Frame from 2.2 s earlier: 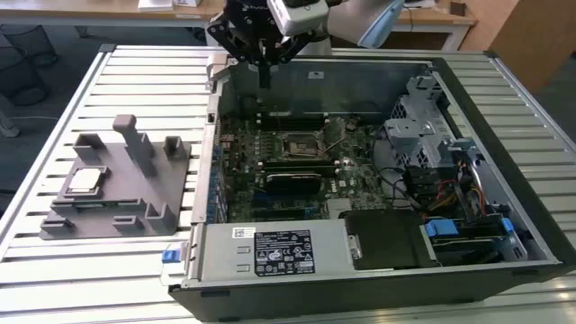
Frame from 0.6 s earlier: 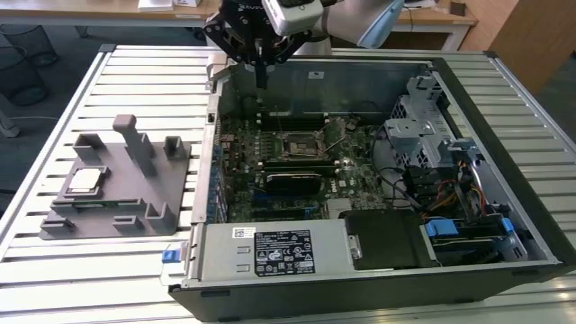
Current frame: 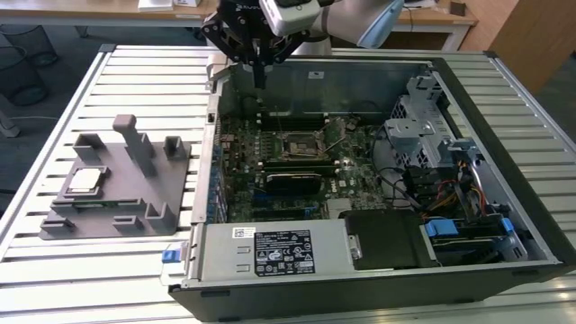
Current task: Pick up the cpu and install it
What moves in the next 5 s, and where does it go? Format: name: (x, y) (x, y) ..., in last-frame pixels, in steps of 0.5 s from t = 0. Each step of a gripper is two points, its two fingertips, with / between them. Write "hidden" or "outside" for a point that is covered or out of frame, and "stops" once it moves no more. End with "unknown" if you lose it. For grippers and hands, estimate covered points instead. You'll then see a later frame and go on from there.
gripper: (261, 96)/(261, 96) (260, 96)/(260, 96) (259, 96)/(259, 96) (258, 96)/(258, 96) (256, 96)/(256, 96) (255, 96)/(255, 96) (254, 96)/(253, 96) (252, 96)/(251, 96) (250, 96)/(250, 96) stops

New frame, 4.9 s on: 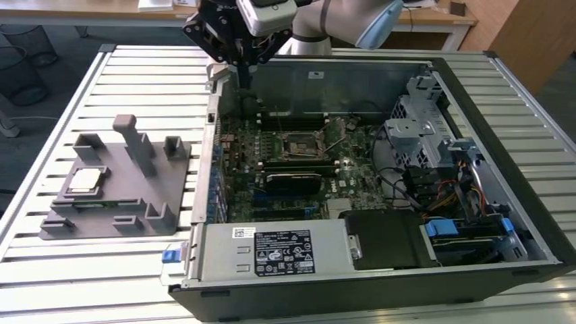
gripper: (247, 96)/(246, 96) (245, 97)/(244, 97) (242, 97)/(242, 97) (239, 97)/(239, 97) (237, 97)/(236, 97) (234, 97)/(233, 97) (230, 97)/(229, 97) (227, 97)/(226, 97) (224, 97)/(224, 97) (221, 97)/(221, 97) (219, 97)/(219, 97)

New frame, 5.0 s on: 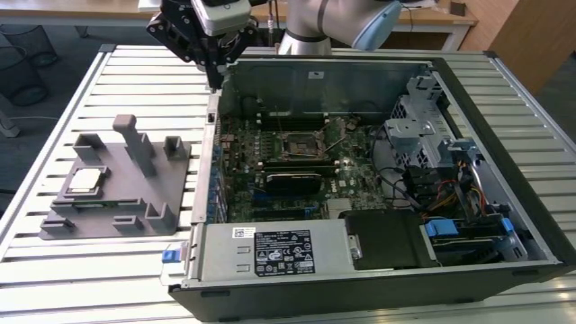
gripper: (219, 97)/(219, 97) (216, 97)/(216, 97) (213, 97)/(213, 97) (209, 97)/(209, 97) (205, 97)/(205, 97) (200, 98)/(199, 98) (193, 98)/(193, 98) (188, 98)/(187, 98) (182, 99)/(181, 99) (175, 99)/(175, 99) (162, 100)/(162, 100)

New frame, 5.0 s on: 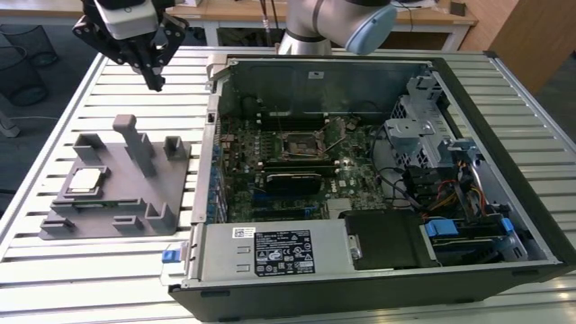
gripper: (162, 100)/(162, 100) (153, 100)/(153, 100) (145, 100)/(145, 100) (138, 101)/(138, 101) (131, 101)/(131, 101) (123, 102)/(123, 102) (112, 102)/(111, 102) (101, 103)/(101, 103) (88, 103)/(88, 103) (74, 105)/(74, 105) (62, 107)/(62, 107)

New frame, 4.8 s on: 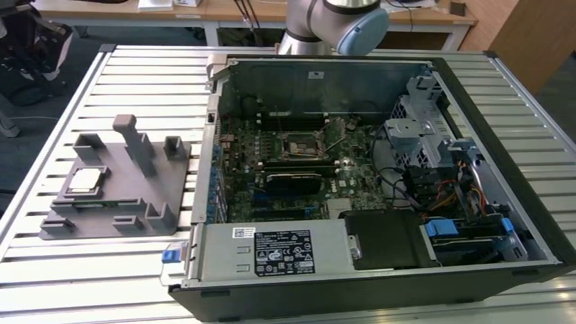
gripper: (67, 106)/(67, 106) (55, 109)/(55, 109) (47, 110)/(47, 110) (41, 111)/(40, 111) (35, 112)/(34, 112) (33, 114)/(33, 114) (34, 117)/(34, 117) (35, 120)/(35, 120) (35, 124)/(35, 124) stops

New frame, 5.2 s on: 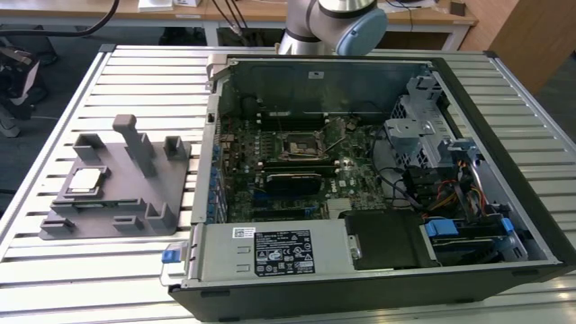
gripper: (37, 129)/(37, 129) (42, 132)/(42, 131) (46, 135)/(43, 135) (55, 138)/(39, 138) (64, 141)/(35, 141) (72, 144)/(32, 143) (76, 147)/(33, 146) (79, 150)/(37, 150) (82, 153)/(39, 154) (84, 156)/(42, 158) (87, 159)/(45, 161)

